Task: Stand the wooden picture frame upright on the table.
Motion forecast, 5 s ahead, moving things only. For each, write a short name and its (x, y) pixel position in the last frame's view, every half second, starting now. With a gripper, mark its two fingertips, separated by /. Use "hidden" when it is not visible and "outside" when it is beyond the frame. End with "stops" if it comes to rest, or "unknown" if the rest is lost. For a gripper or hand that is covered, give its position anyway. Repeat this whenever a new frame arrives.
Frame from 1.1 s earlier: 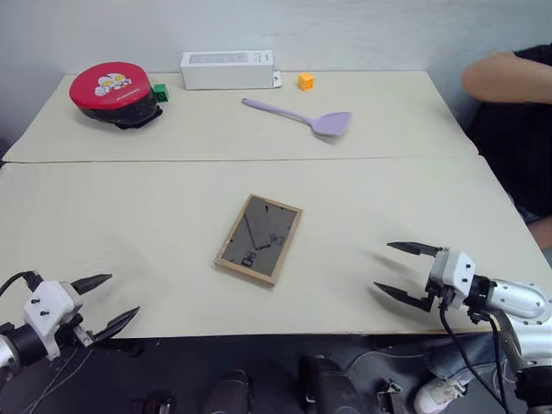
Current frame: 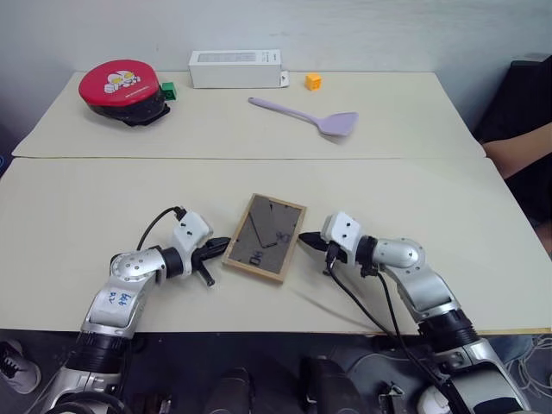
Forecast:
wooden picture frame: (265, 237) (270, 238) (271, 239) (275, 236) (272, 233) (265, 227) (269, 226) (254, 226) (248, 228) (256, 233) (264, 223)
left gripper: (231, 239)/(230, 242) (234, 253)/(233, 256) (228, 260)/(226, 262) (267, 252)/(263, 256) (269, 249)/(265, 254) (263, 252)/(259, 253) (265, 255)/(260, 254) (248, 250)/(244, 253) (240, 248)/(236, 252) (246, 253)/(242, 256) (205, 232)/(198, 239)
right gripper: (298, 235)/(298, 237) (302, 232)/(302, 234) (310, 244)/(310, 246) (306, 246)/(307, 248) (304, 249)/(304, 252) (294, 223)/(291, 244) (274, 211)/(272, 254) (303, 206)/(302, 251) (307, 203)/(307, 236) (283, 207)/(285, 226) (287, 201)/(288, 217)

